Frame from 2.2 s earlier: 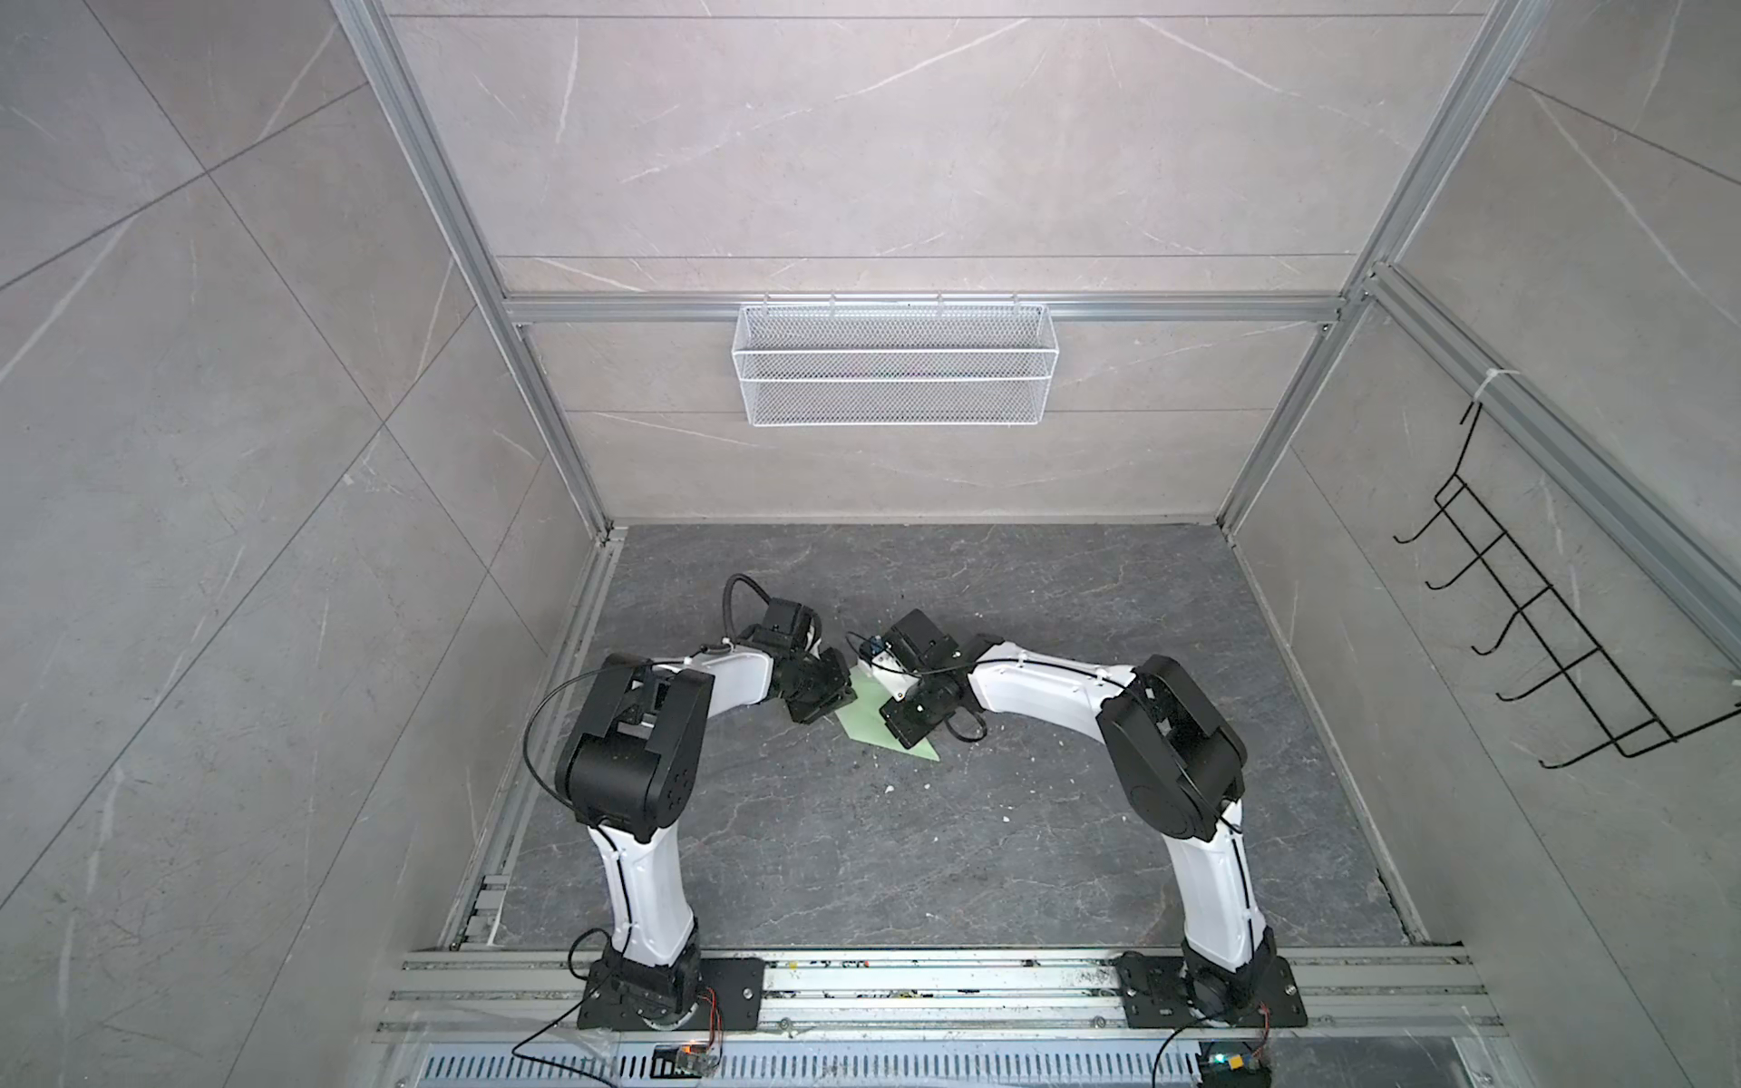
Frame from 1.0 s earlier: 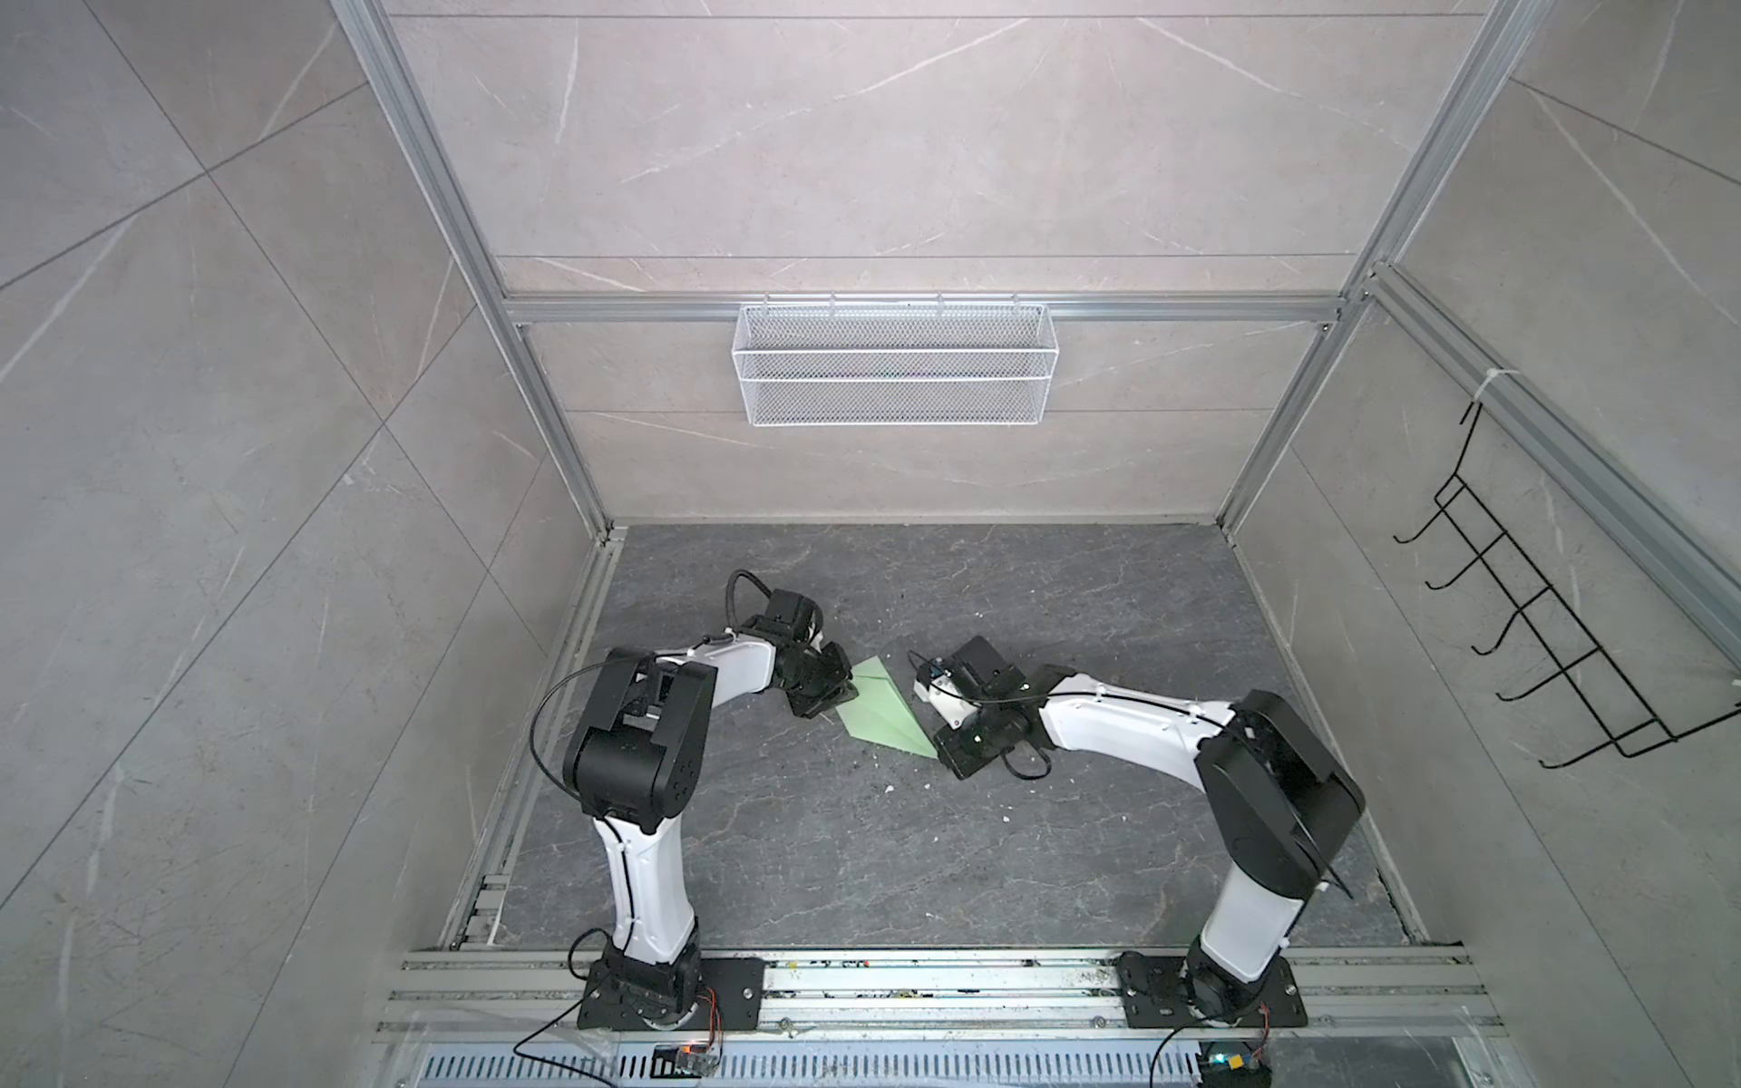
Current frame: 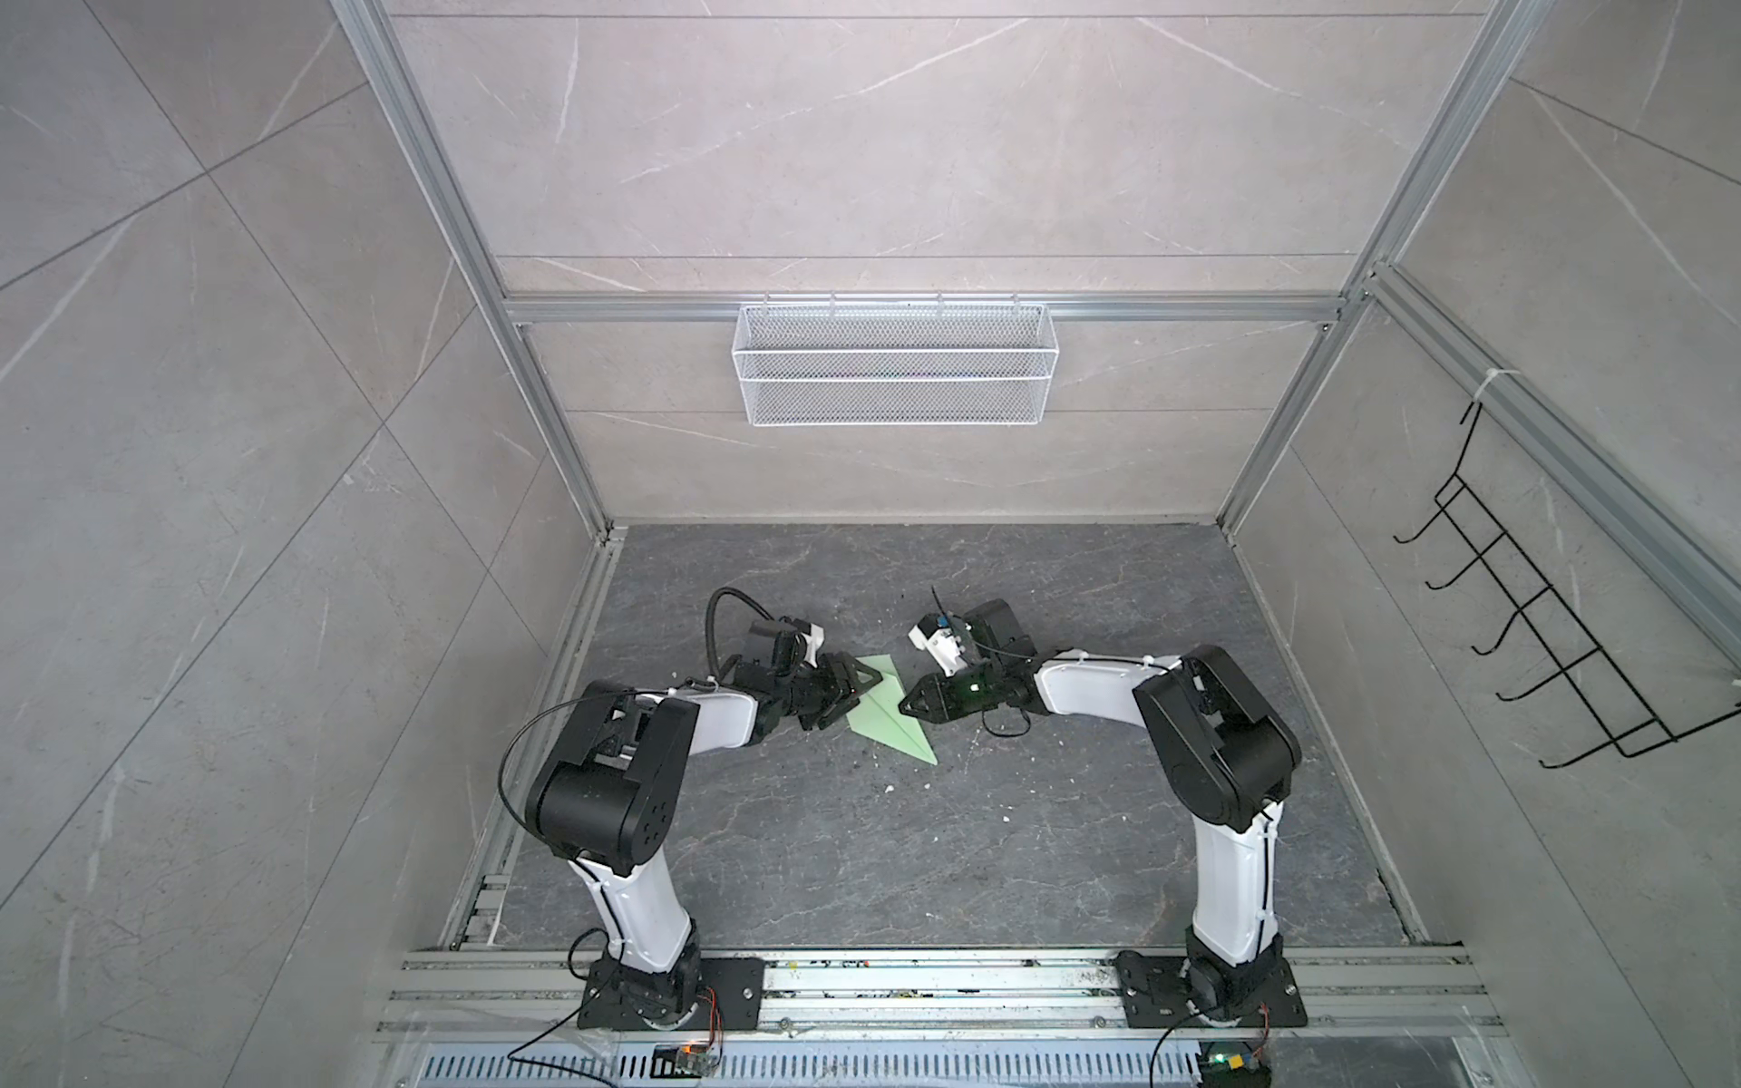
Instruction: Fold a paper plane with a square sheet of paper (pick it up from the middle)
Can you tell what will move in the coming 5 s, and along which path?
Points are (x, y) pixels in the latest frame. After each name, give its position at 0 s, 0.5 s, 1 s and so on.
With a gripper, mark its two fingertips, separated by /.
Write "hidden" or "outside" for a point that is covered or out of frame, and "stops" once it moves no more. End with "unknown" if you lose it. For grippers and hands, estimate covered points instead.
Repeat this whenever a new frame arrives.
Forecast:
green folded paper: (887, 710) (880, 700) (872, 676) (858, 658) (822, 655) (783, 659) (775, 673) (799, 692) (837, 707) stops
robot's left gripper: (860, 698)/(880, 677) (866, 705)/(885, 684) (874, 673)/(889, 655) (877, 647)/(883, 641) (867, 649)/(869, 647) (790, 636)/(794, 635) (798, 676)/(804, 678) (808, 689)/(823, 692) (881, 684)/(913, 681) (824, 718)/(862, 720) (799, 724)/(816, 723)
robot's right gripper: (899, 709)/(908, 707) (896, 699)/(896, 699) (888, 674)/(888, 674) (885, 668)/(885, 669) (916, 648)/(926, 651) (994, 626)/(1027, 625) (1013, 642)/(1049, 644) (1010, 645)/(1045, 647) (1009, 644)/(1047, 649) (970, 669)/(1003, 675) (912, 689)/(941, 693)

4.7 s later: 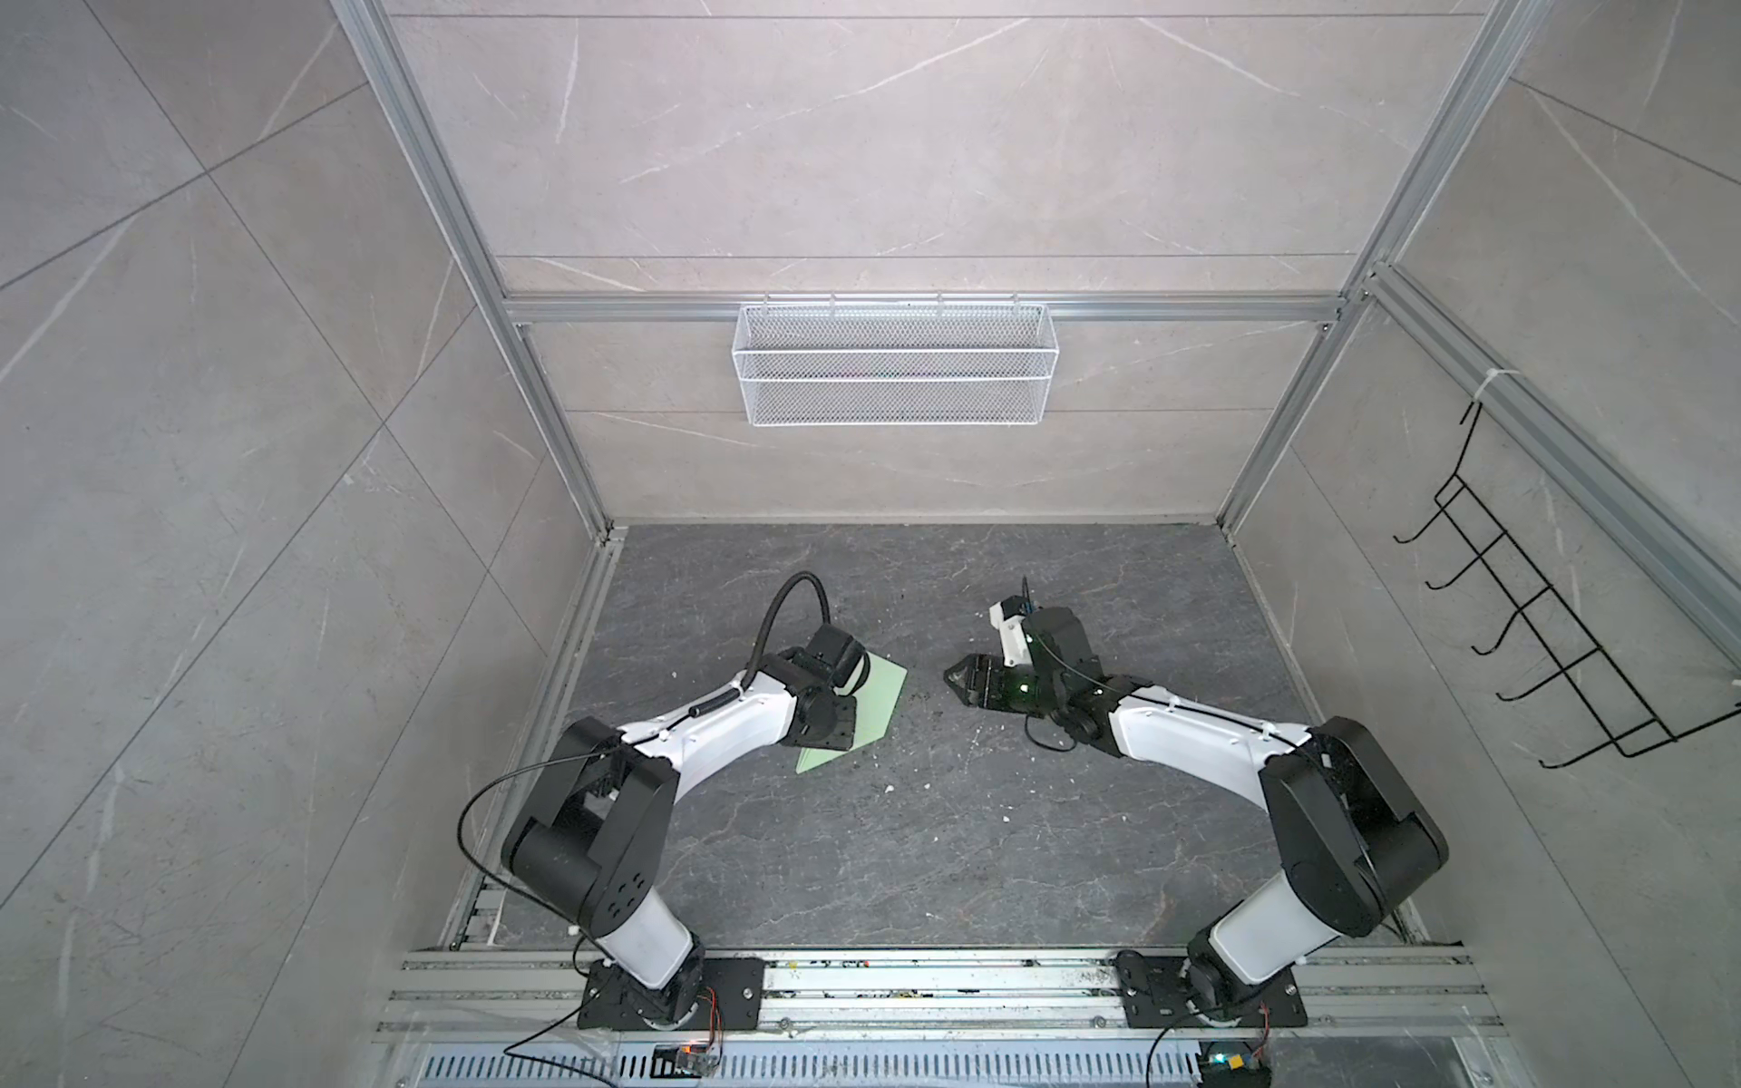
green folded paper: (854, 704) (843, 695) (869, 694) (928, 704) (928, 704) (928, 704) (933, 702) (944, 699) (955, 685) stops
robot's left gripper: (808, 728)/(838, 730) (806, 720)/(816, 720) (835, 719)/(841, 719) (890, 729)/(896, 730) (890, 730)/(896, 730) (891, 729)/(897, 730) (881, 695)/(912, 698) (903, 716)/(942, 741) (927, 722)/(952, 753) (921, 727)/(934, 746) (926, 728)/(933, 739)
robot's right gripper: (945, 676)/(977, 680) (896, 698)/(922, 704) (901, 695)/(925, 706) (951, 716)/(972, 732) (939, 720)/(954, 736) (926, 717)/(931, 725) (936, 724)/(937, 724) (954, 729)/(955, 729) (952, 712)/(953, 713) stops

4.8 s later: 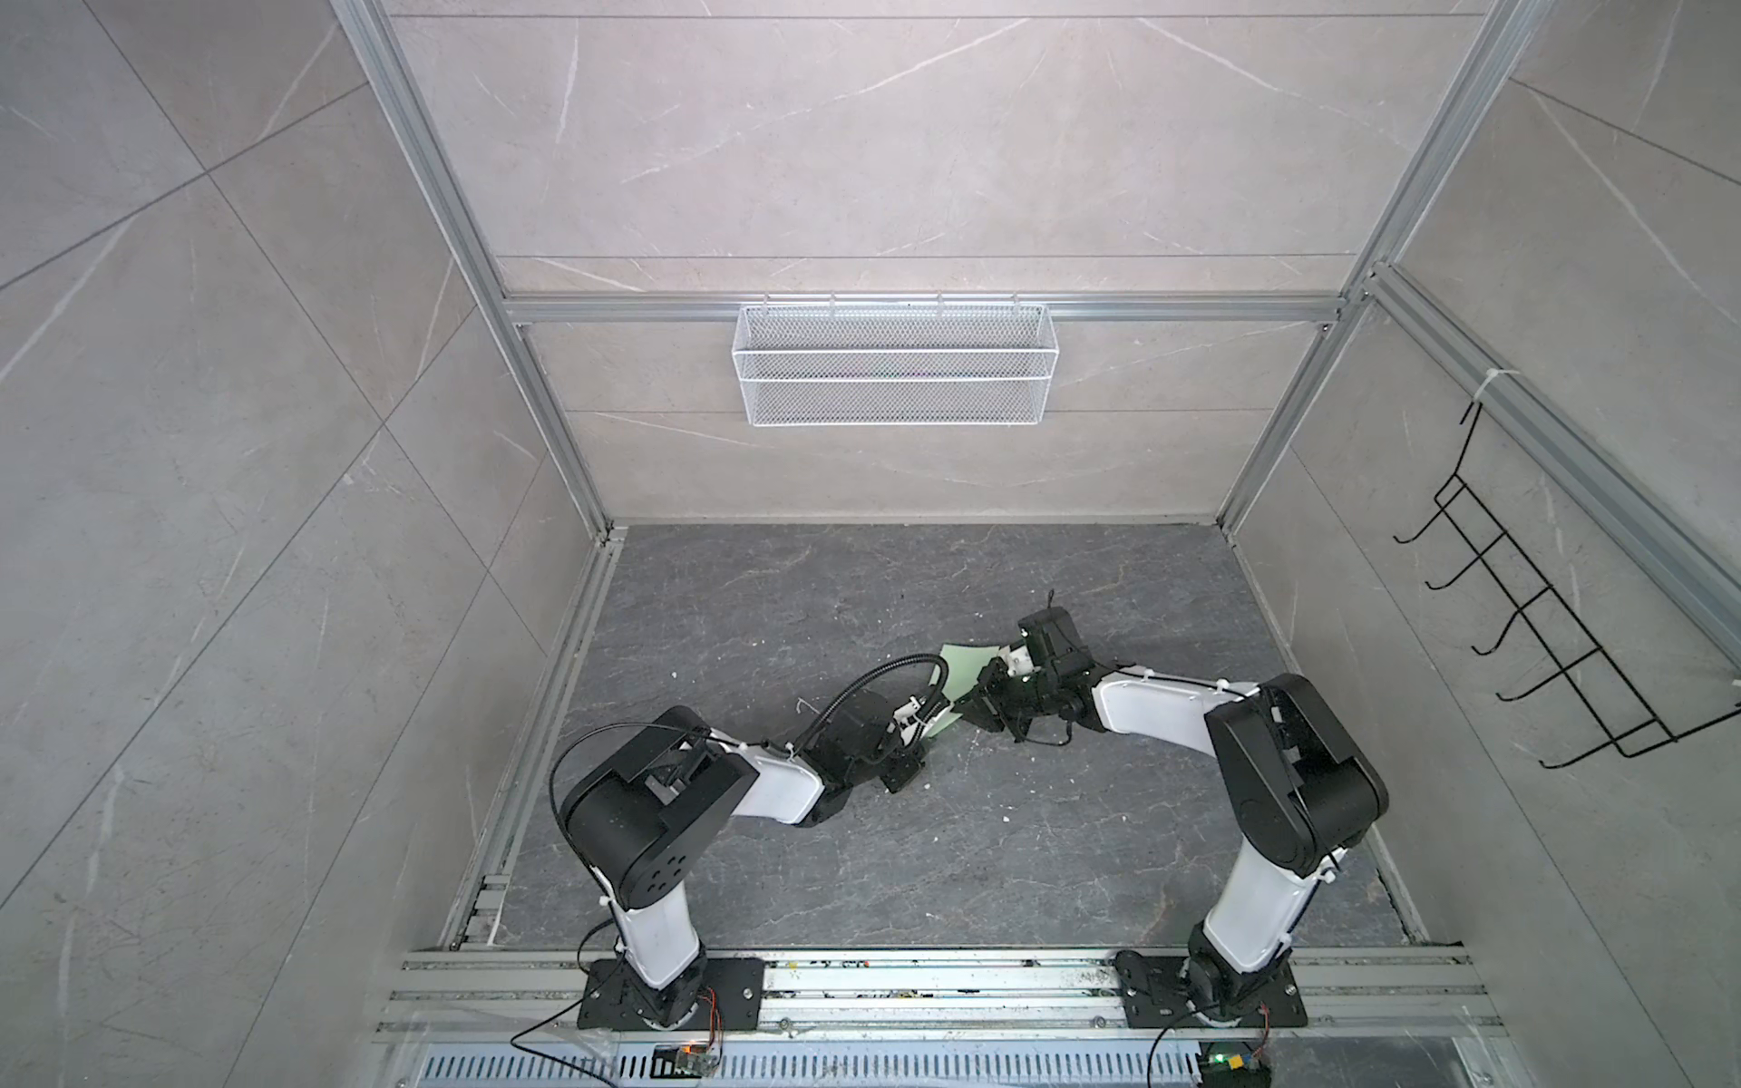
robot's right gripper: (951, 707)/(953, 711) (950, 709)/(954, 715) (953, 702)/(964, 718) (958, 714)/(961, 718) (960, 716)/(961, 717) (958, 712)/(963, 719) (957, 696)/(976, 723) (976, 682)/(1000, 697) (944, 705)/(958, 710) (928, 696)/(938, 700) (931, 698)/(942, 702)

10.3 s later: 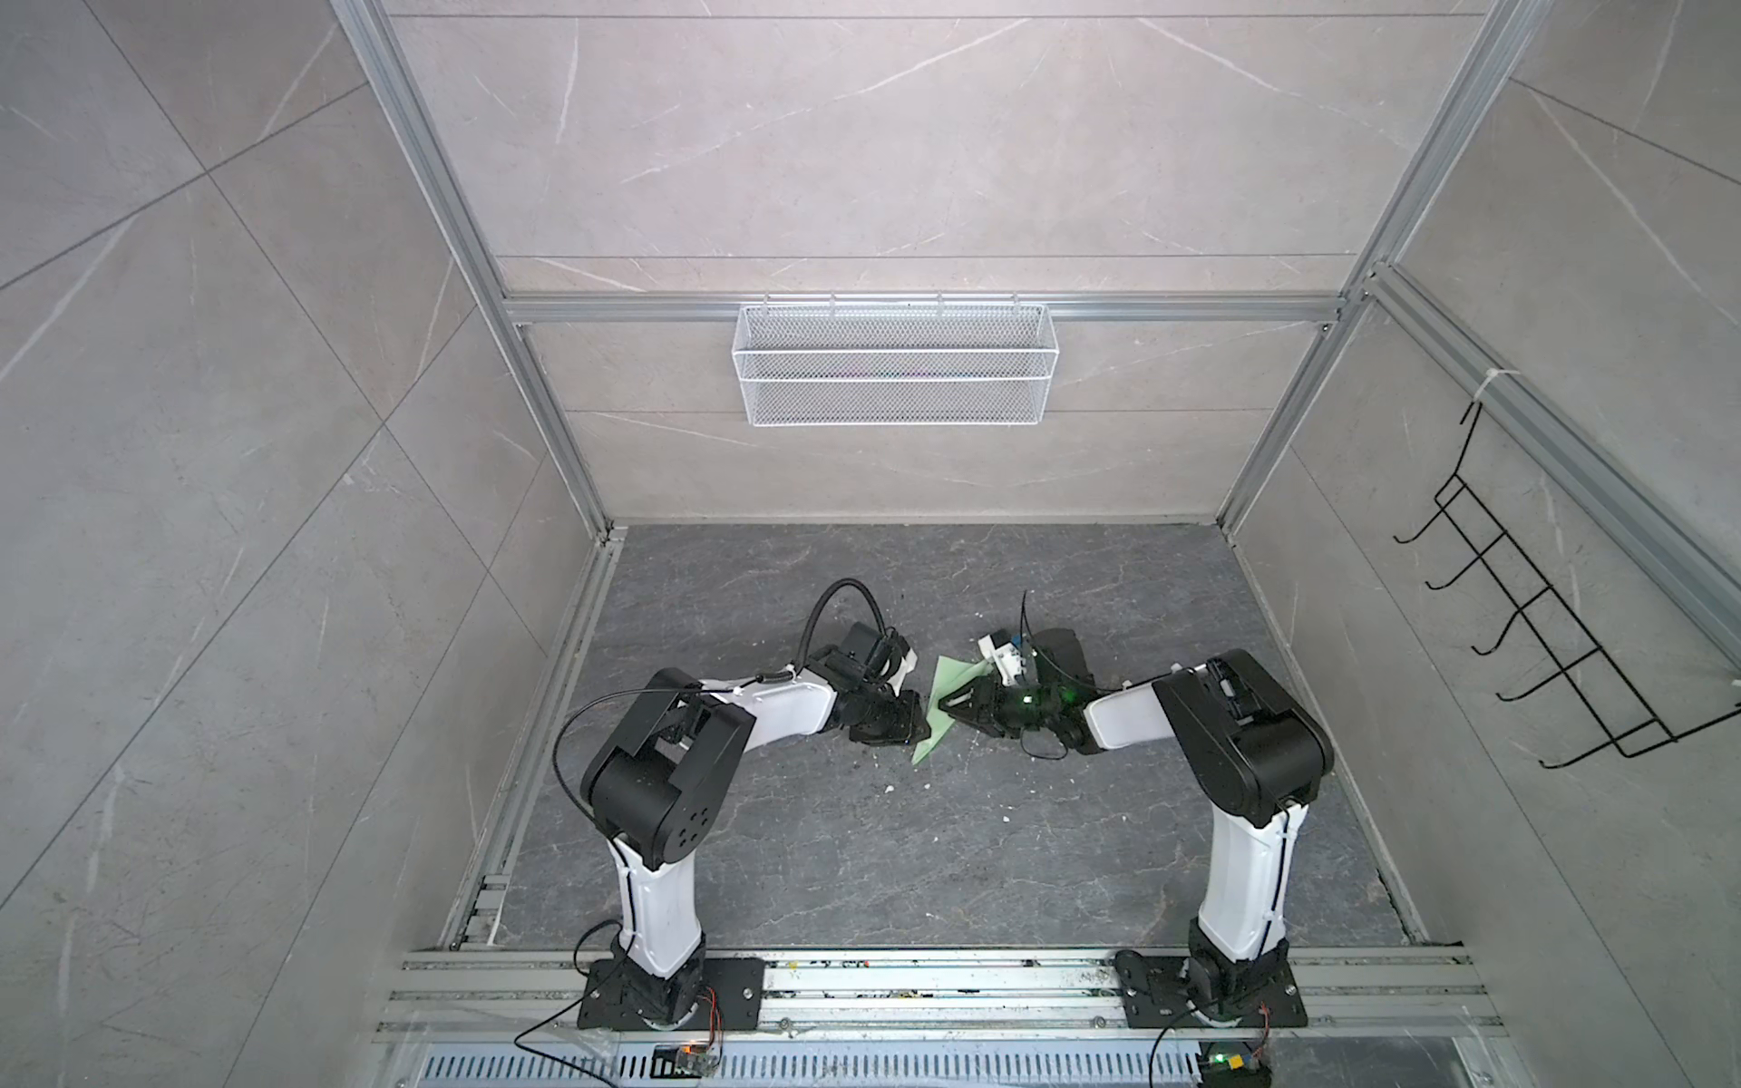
robot's right gripper: (939, 705)/(948, 712) (929, 702)/(937, 710) (930, 692)/(938, 699) (924, 692)/(932, 699) (931, 685)/(939, 692) (950, 654)/(957, 661) (973, 651)/(981, 658) (923, 699)/(927, 702) stops

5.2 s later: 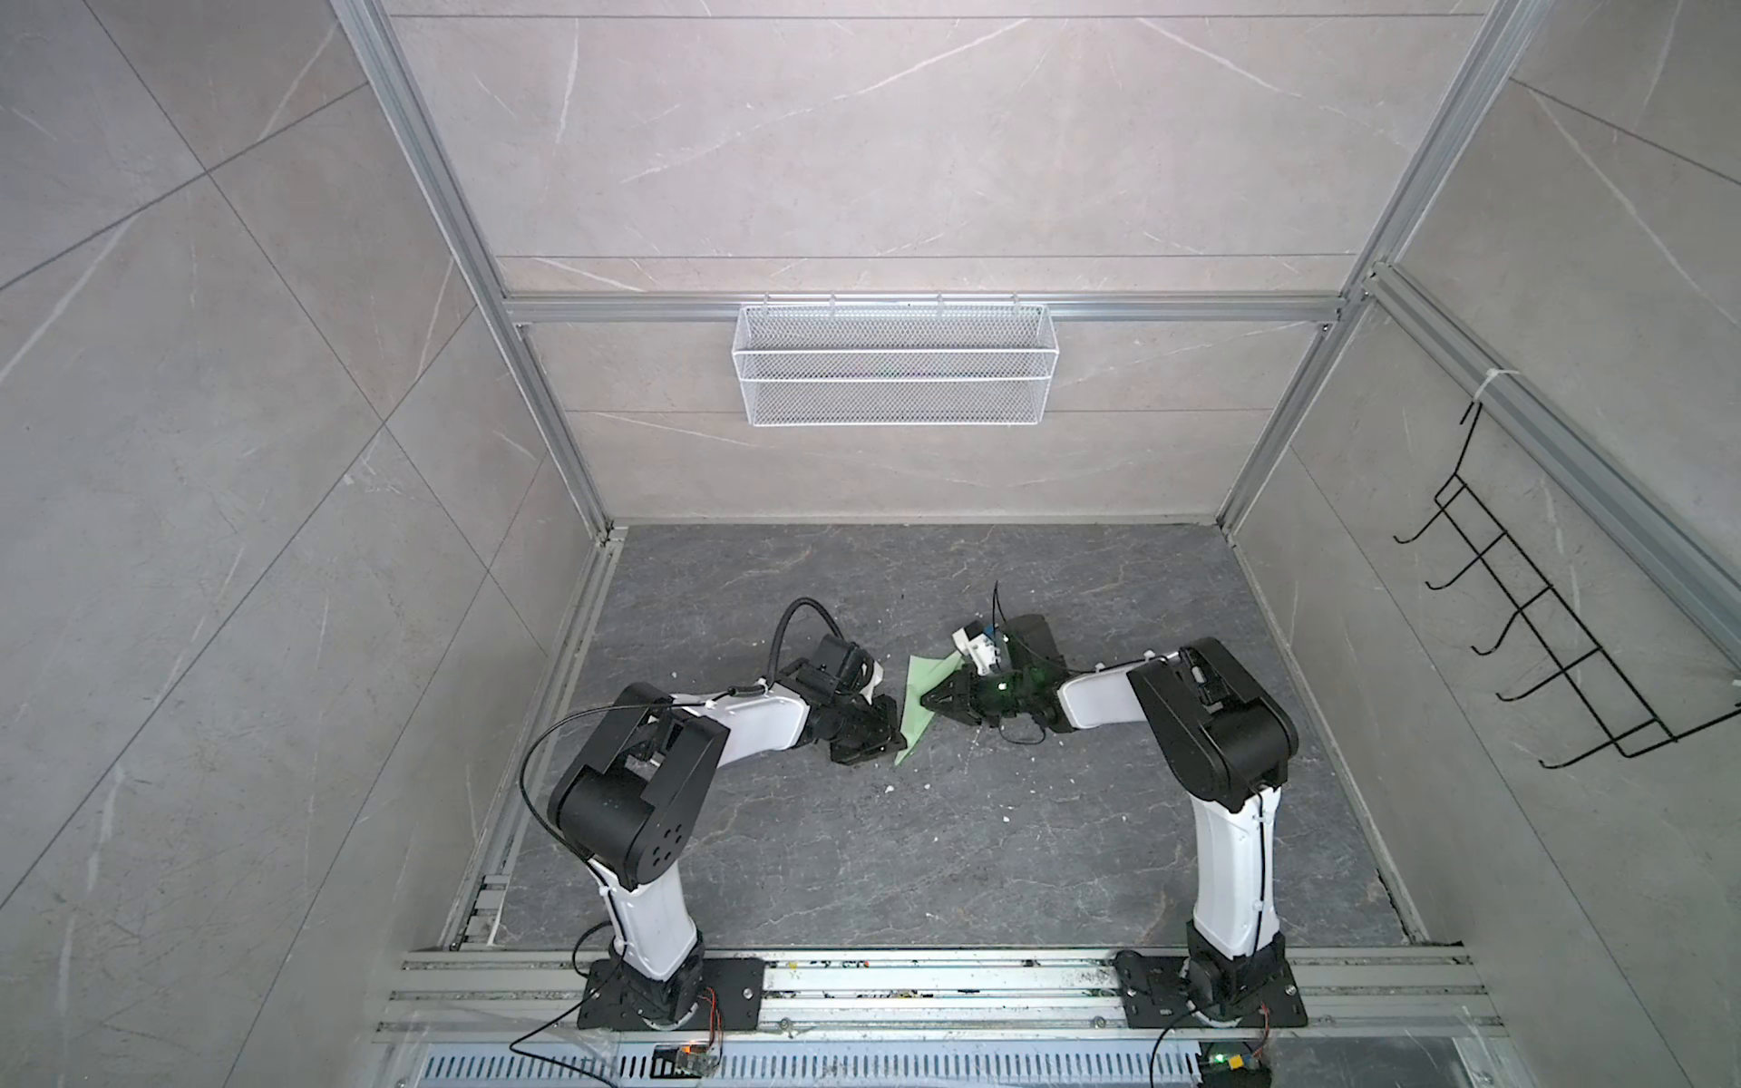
robot's left gripper: (905, 745)/(906, 745) (904, 749)/(906, 749) (904, 750)/(910, 748) (905, 745)/(912, 742) (910, 742)/(910, 742) (910, 752)/(910, 752) (897, 740)/(913, 734) (877, 709)/(903, 699) (910, 716)/(935, 711) (920, 721)/(946, 723) (923, 721)/(935, 722)
robot's right gripper: (921, 701)/(925, 704) (914, 713)/(919, 717) (918, 721)/(923, 724) (920, 723)/(924, 726) (920, 723)/(924, 726) (919, 724)/(923, 726) (917, 722)/(923, 725) (937, 708)/(955, 716) (947, 724)/(966, 734) stops

